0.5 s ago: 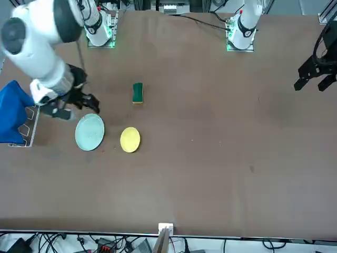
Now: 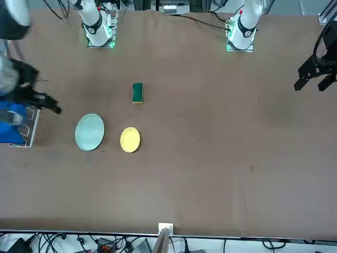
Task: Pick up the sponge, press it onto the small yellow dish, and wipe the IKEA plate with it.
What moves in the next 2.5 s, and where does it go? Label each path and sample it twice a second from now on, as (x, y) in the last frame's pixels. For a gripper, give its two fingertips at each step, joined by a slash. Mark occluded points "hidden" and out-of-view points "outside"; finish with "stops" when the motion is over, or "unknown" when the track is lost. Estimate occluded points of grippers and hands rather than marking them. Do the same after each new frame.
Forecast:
left gripper: (60, 113)/(57, 111) (41, 108)/(38, 106) (49, 97)/(47, 95) (53, 92)/(50, 90) stops

